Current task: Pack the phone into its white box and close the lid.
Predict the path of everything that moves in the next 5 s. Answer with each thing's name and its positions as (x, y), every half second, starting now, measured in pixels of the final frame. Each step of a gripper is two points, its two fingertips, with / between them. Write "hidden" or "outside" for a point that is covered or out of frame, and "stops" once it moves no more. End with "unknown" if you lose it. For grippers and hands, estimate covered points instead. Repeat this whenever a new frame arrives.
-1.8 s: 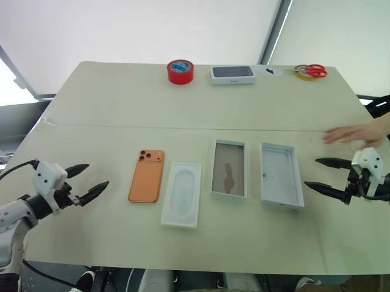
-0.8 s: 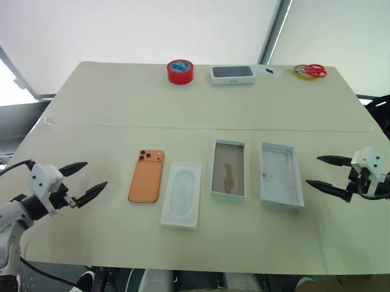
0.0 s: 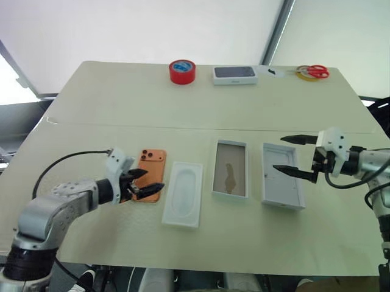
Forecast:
white insert tray: (182, 195) (181, 192) (180, 195) (180, 197) (184, 200) (184, 184) (183, 161) (188, 151) (197, 149) (207, 151) (216, 161)
white box base: (229, 170) (229, 170) (229, 170) (229, 170) (231, 170) (233, 170) (233, 170) (222, 168) (219, 167) stops
left gripper: (148, 172)/(165, 184) (188, 179)/(183, 181) (190, 179)/(184, 181) (191, 178)/(185, 181) (187, 183)/(182, 185) (178, 171)/(176, 173) (174, 151)/(172, 153) (178, 141)/(176, 143) (187, 139)/(185, 141) (197, 141)/(195, 143) (209, 145)/(207, 147)
right gripper: (280, 139)/(272, 166) (267, 140)/(261, 169) (267, 140)/(260, 169) (266, 139)/(260, 168) (267, 139)/(260, 167) (253, 148)/(247, 178) (229, 177)/(227, 205) (215, 191)/(214, 199) (221, 179)/(220, 191) (238, 163)/(236, 182) (249, 156)/(246, 175)

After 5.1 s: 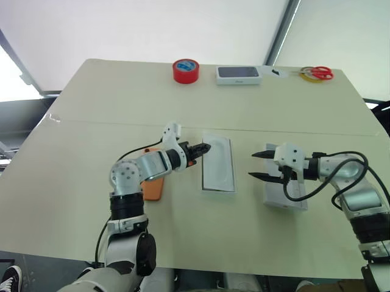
orange phone: (147, 176) (147, 176) (147, 176) (147, 176) (147, 176) (147, 176) (147, 176) (150, 175) (153, 174) stops
left gripper: (211, 146)/(210, 148) (202, 137)/(199, 143) (149, 139)/(155, 144) (127, 148)/(133, 153) (116, 162)/(121, 164) (125, 174)/(124, 175) (130, 175)/(127, 177) (146, 169)/(140, 173) (153, 166)/(146, 171) (165, 167)/(158, 170) (164, 170)/(159, 173)
right gripper: (251, 155)/(248, 173) (233, 144)/(229, 158) (205, 157)/(205, 158) (212, 166)/(212, 168) (195, 138)/(195, 140) (170, 160)/(170, 162) (163, 171)/(163, 173) (164, 171)/(164, 174) (167, 169)/(167, 172) stops

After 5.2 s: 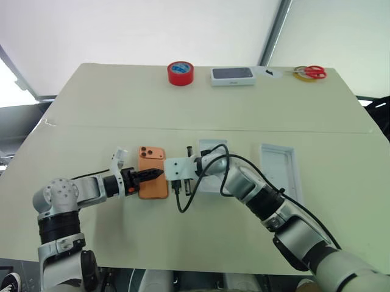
orange phone: (152, 172) (153, 169) (151, 166) (152, 161) (154, 159) (155, 158) (162, 150) (176, 142) (188, 148) (196, 152) (197, 155)
white insert tray: (214, 164) (214, 164) (214, 164) (214, 164) (214, 164) (214, 165) (207, 162) (198, 157) stops
white box base: (215, 167) (215, 167) (215, 167) (215, 167) (215, 167) (214, 167) (207, 164) (198, 159) stops
left gripper: (164, 171)/(159, 174) (161, 170)/(159, 172) (160, 165)/(157, 168) (161, 161)/(159, 164) (163, 159)/(160, 161) (164, 158)/(161, 161) (171, 150)/(168, 153) (184, 143)/(182, 145) (196, 150)/(193, 152) (205, 152)/(202, 154) (205, 154)/(201, 156)
right gripper: (167, 169)/(167, 171) (166, 169)/(166, 171) (169, 151)/(169, 173) (195, 173)/(196, 189) (206, 182)/(207, 194) (210, 188)/(210, 196) (202, 186)/(201, 190) (198, 175)/(197, 187) (216, 161)/(213, 184) (226, 150)/(221, 171) (223, 149)/(218, 170)

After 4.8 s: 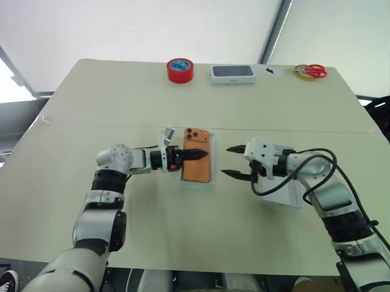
orange phone: (197, 155) (197, 156) (198, 156) (197, 157) (213, 165) (228, 173) (246, 181) (250, 182) (250, 182) (250, 182) (247, 182)
white insert tray: (198, 158) (198, 158) (198, 158) (198, 158) (214, 166) (229, 174) (247, 182) (251, 183) (251, 183) (251, 183) (248, 183)
white box base: (198, 159) (198, 159) (198, 159) (198, 159) (214, 167) (229, 175) (247, 183) (251, 184) (251, 184) (251, 184) (248, 183)
white box lid with phone picture: (281, 175) (281, 175) (281, 175) (281, 175) (284, 177) (287, 178) (295, 180) (298, 180) (298, 180) (298, 179) (295, 178)
left gripper: (208, 153)/(205, 155) (200, 155)/(195, 157) (193, 151)/(189, 152) (171, 144)/(168, 147) (190, 157)/(187, 159) (208, 170)/(207, 172) (227, 180)/(227, 182) (213, 171)/(215, 180) (191, 159)/(195, 178) (174, 154)/(180, 178) (175, 163)/(180, 188)
right gripper: (225, 150)/(221, 170) (220, 149)/(215, 170) (219, 149)/(214, 170) (219, 147)/(216, 159) (232, 159)/(231, 168) (246, 171)/(246, 176) (263, 181)/(263, 185) (271, 181)/(269, 184) (277, 179)/(271, 181) (280, 177)/(273, 183) (275, 179)/(269, 182)

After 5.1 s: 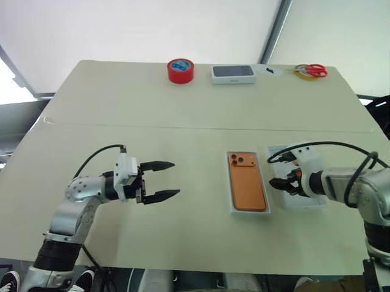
white box lid with phone picture: (295, 178) (294, 176) (293, 164) (283, 136) (247, 154) (210, 172) (217, 174) (230, 178) (238, 180) (244, 181) (251, 182)
left gripper: (175, 164)/(180, 190) (177, 166)/(183, 191) (178, 167)/(184, 189) (181, 171)/(182, 176) (184, 168)/(185, 171) (188, 164)/(188, 166) (204, 164)/(204, 166) (219, 162)/(219, 164) (225, 165)/(225, 167) (222, 176)/(222, 178) (234, 175)/(234, 177)
right gripper: (274, 179)/(269, 182) (270, 179)/(267, 181) (268, 171)/(267, 173) (257, 141)/(256, 143) (231, 155)/(230, 157) (204, 169)/(204, 170) (219, 164)/(218, 165) (244, 159)/(243, 160) (261, 152)/(259, 153) (259, 157)/(258, 159) (267, 159)/(266, 161)

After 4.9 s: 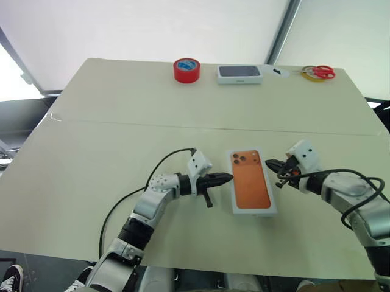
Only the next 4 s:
left gripper: (233, 176)/(233, 178) (234, 172)/(234, 174) (231, 168)/(231, 170) (226, 181)/(226, 182) (233, 179)/(233, 181) (236, 174)/(236, 176) (233, 167)/(233, 169) (240, 164)/(240, 165) (201, 142)/(212, 159)
right gripper: (266, 161)/(265, 162) (270, 153)/(269, 155) (256, 164)/(255, 166) (269, 156)/(269, 158) (272, 170)/(271, 172) (274, 174)/(274, 176) (271, 168)/(270, 170) (264, 175)/(263, 176) (266, 156)/(255, 174)

